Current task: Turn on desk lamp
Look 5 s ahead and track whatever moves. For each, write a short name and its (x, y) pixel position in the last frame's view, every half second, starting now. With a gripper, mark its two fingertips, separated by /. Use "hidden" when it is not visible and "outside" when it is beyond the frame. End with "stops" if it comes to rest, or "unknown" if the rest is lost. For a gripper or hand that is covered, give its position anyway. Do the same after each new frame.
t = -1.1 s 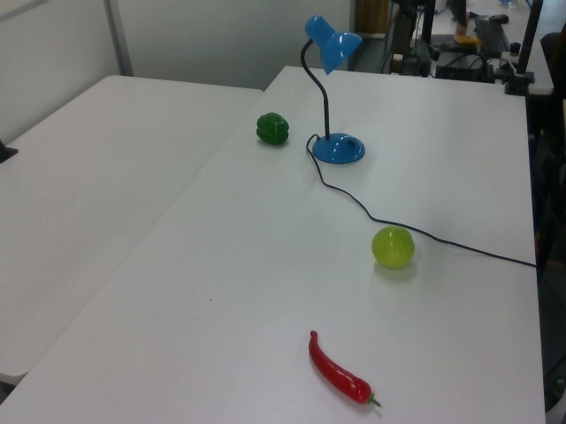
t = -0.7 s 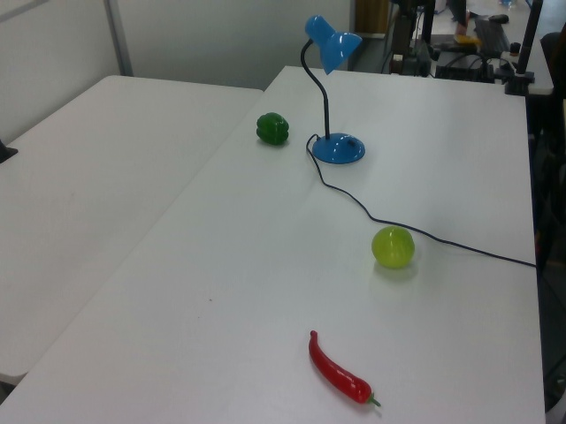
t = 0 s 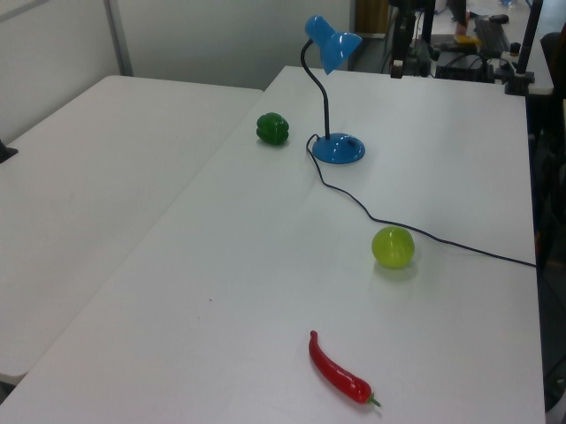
gripper: (399, 69)/(396, 77) (396, 74)/(396, 74) (400, 83)/(400, 83) (419, 100)/(419, 100) (410, 133)/(410, 133) (392, 145)/(392, 145) (370, 142)/(370, 142) (360, 137)/(359, 137) (349, 134)/(349, 135) stops

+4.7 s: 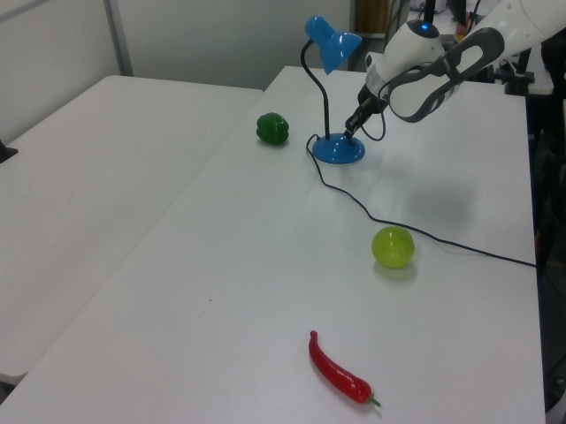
gripper: (348, 136)/(347, 136) (349, 138)/(349, 138) (350, 138)/(350, 138) (350, 138)/(350, 138) (350, 138)/(350, 138) (350, 138)/(350, 139) (350, 139)/(350, 139) (350, 139)/(350, 139) (361, 140)/(361, 140) (388, 139)/(388, 139) (411, 123)/(410, 125)

